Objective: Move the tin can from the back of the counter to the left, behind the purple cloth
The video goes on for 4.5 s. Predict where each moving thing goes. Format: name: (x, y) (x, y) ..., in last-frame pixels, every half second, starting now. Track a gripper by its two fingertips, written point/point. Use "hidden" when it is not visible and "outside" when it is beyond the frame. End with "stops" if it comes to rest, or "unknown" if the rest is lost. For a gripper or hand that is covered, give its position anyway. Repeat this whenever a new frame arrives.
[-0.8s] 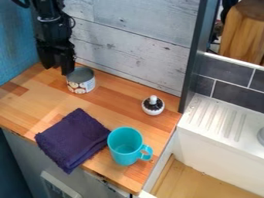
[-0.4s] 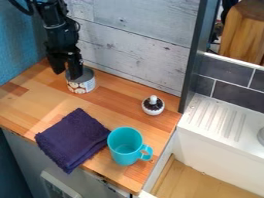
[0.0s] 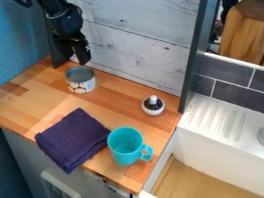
tin can: (81, 80) (81, 80) (81, 80) (81, 81) (67, 88) (51, 96) (38, 101) stops
black robot gripper: (66, 60)/(83, 64) (69, 61)/(86, 67) (77, 61)/(95, 66) (81, 69)/(99, 74) (69, 76)/(86, 83) (53, 82)/(70, 90) (41, 87)/(58, 95) (54, 67)/(69, 70) (102, 69)/(117, 78) (130, 82)/(149, 96)

